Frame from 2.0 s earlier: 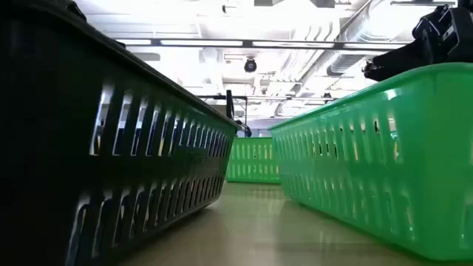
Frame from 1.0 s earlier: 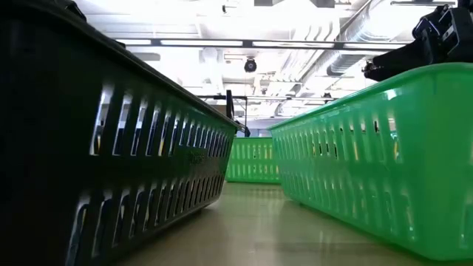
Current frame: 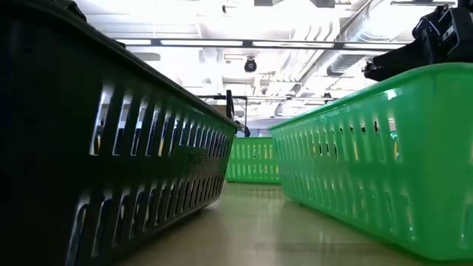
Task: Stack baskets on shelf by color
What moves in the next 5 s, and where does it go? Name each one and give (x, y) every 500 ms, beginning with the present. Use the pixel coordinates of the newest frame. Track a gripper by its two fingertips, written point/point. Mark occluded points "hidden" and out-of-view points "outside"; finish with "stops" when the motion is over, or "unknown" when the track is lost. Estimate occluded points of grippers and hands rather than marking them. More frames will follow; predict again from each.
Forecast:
robot's right gripper: (371, 65)/(365, 76) (371, 65)/(365, 76) (370, 66)/(364, 76) (369, 68)/(364, 75) (363, 58)/(363, 74) (365, 52)/(367, 68) (370, 22)/(373, 37) (362, 36)/(371, 45) (373, 70)/(384, 73) (373, 94)/(383, 96) (376, 122)/(382, 120)

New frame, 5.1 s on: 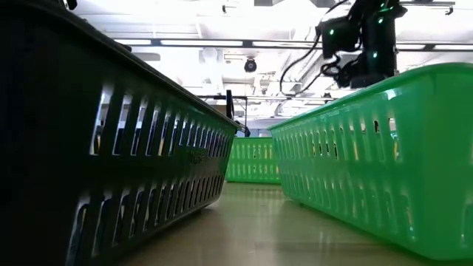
small black slotted basket: hidden hidden hidden hidden hidden (356, 120) (338, 95) (310, 63) (281, 49) (252, 39) (236, 30)
robot's left gripper: (132, 51)/(131, 42) (132, 51)/(131, 42) (132, 51)/(130, 42) (132, 52)/(130, 43) (132, 52)/(130, 43) (132, 51)/(131, 42) (132, 43)/(130, 33) (131, 0)/outside (124, 27)/(122, 19) (115, 39)/(114, 31) (115, 39)/(114, 30)
robot's right gripper: (379, 128)/(384, 125) (384, 143)/(387, 138) (387, 156)/(390, 149) (392, 157)/(393, 154) (394, 146)/(394, 146) (372, 118)/(372, 118) (336, 80)/(336, 80) (312, 43)/(312, 43) (280, 33)/(280, 33) (253, 26)/(253, 26) (234, 11)/(234, 11)

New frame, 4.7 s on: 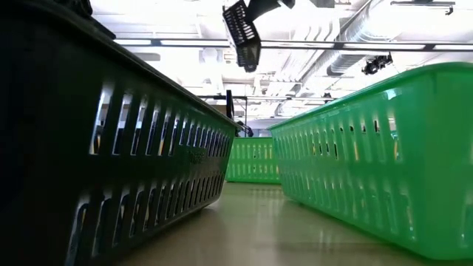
small black slotted basket: (242, 35) (233, 26) (218, 33) (201, 44) (200, 47) (201, 47) (196, 44) (192, 42) (189, 40) (185, 37) (181, 35)
robot's left gripper: (115, 39)/(114, 30) (115, 39)/(114, 30) (109, 35)/(106, 23) (97, 40)/(89, 12) outside outside outside outside outside (154, 3)/outside outside
robot's right gripper: (244, 21)/(244, 21) (237, 7)/(237, 7) (232, 19)/(232, 19) (216, 26)/(216, 26) (205, 13)/(205, 13) (220, 23)/(220, 23) (219, 23)/(219, 23) (223, 16)/(223, 16) (224, 8)/(224, 8) (226, 2)/(226, 2) (224, 2)/(224, 2)

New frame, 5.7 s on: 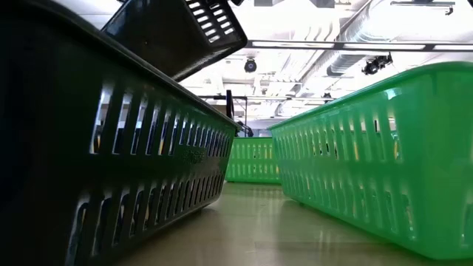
small black slotted basket: (174, 31) (175, 31) (182, 41) (176, 59) (168, 41) (148, 42) (135, 49) hidden hidden hidden hidden
robot's left gripper: outside outside (149, 13)/(149, 12) (154, 29)/(154, 29) (159, 8)/(159, 8) (145, 16)/(145, 16) (129, 41)/(129, 41) (121, 65)/(121, 65) (110, 69)/(111, 69) (109, 72)/(111, 72) (108, 72)/(113, 73)
robot's right gripper: (213, 1)/(213, 1) (211, 6)/(211, 6) (220, 9)/(222, 24) (234, 1)/(240, 12) (242, 14)/(250, 19) (252, 40)/(258, 40) (265, 57)/(269, 55) (268, 65)/(273, 64) (271, 68)/(276, 66) stops

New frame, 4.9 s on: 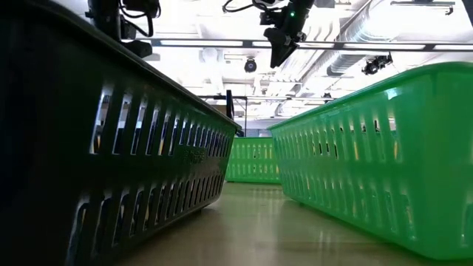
robot's left gripper: (108, 72)/(112, 73) (116, 61)/(122, 62) (106, 43)/(111, 42) (95, 53)/(100, 52) (71, 61)/(77, 61) (68, 72)/(74, 73) (76, 77)/(82, 78) (84, 78)/(90, 80) (90, 74)/(95, 74) (98, 66)/(101, 64) (110, 56)/(108, 52)
robot's right gripper: (271, 68)/(275, 67) (271, 68)/(275, 67) (271, 68)/(276, 67) (271, 68)/(276, 67) (271, 68)/(276, 67) (271, 68)/(276, 67) (271, 68)/(276, 67) (270, 68)/(275, 67) (268, 64)/(274, 66) (257, 39)/(263, 48) (255, 42)/(259, 55)

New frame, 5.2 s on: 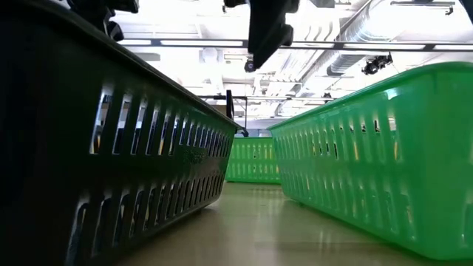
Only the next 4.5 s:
small green slotted basket: (256, 160) (256, 160) (256, 160) (255, 151) (247, 127) (216, 73) (204, 55) (198, 52) (201, 57) (209, 70)
robot's right gripper: (254, 57)/(258, 68) (252, 120)/(256, 123) (262, 160)/(264, 158) (273, 158)/(273, 158) (259, 117)/(259, 117) (216, 37)/(216, 37) (213, 38)/(213, 38) (204, 42)/(204, 42) (206, 55)/(206, 55) (210, 68)/(210, 68)

